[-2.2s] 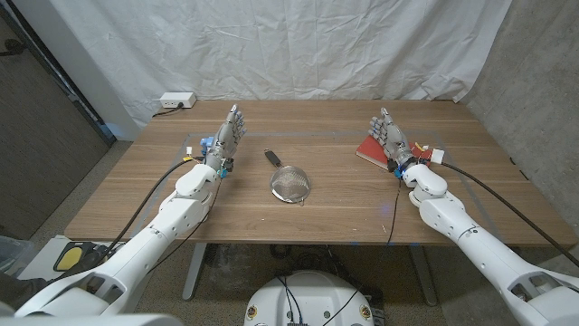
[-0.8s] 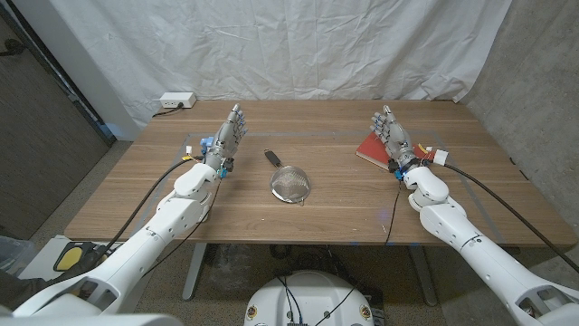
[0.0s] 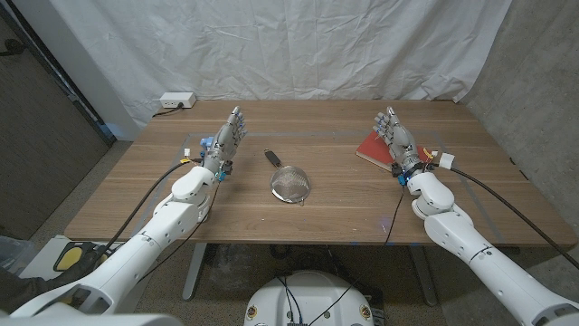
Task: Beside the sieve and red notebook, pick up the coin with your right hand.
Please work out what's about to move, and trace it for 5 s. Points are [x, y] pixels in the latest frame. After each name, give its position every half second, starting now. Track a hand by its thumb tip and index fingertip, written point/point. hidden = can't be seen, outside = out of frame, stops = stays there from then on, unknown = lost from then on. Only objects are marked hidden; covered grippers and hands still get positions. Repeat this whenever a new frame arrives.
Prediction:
right robot hand: [390, 109]/[387, 111] [393, 111]/[390, 113] [396, 113]/[394, 116] [401, 115]/[398, 118] [405, 116]/[402, 119] [407, 120]/[404, 122] [403, 124]/[403, 125] [398, 129]/[401, 128] [395, 133]/[400, 129] [392, 135]/[400, 129] [390, 136]/[400, 128]

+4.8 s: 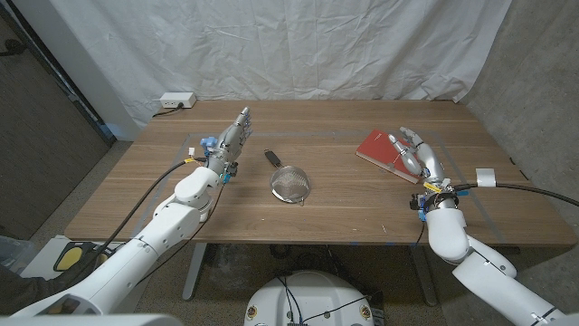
right robot hand: [391, 136]/[401, 128] [386, 138]/[398, 128] [380, 142]/[394, 129] [377, 146]/[390, 132] [374, 151]/[387, 135] [374, 154]/[386, 137] [375, 158]/[387, 139] [378, 162]/[391, 143] [380, 165]/[392, 145] [381, 167]/[392, 147] [381, 167]/[390, 149]

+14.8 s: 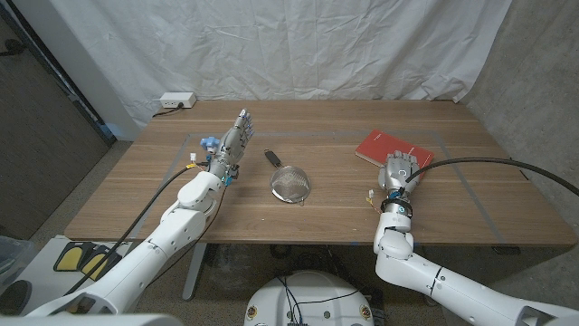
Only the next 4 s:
right robot hand: [385, 165]/[390, 157] [385, 162]/[390, 154] [384, 158]/[389, 151] [384, 153]/[390, 145] [385, 145]/[391, 137] [386, 137]/[393, 129] [386, 131]/[393, 122] [386, 125]/[393, 117] [386, 121]/[393, 114]

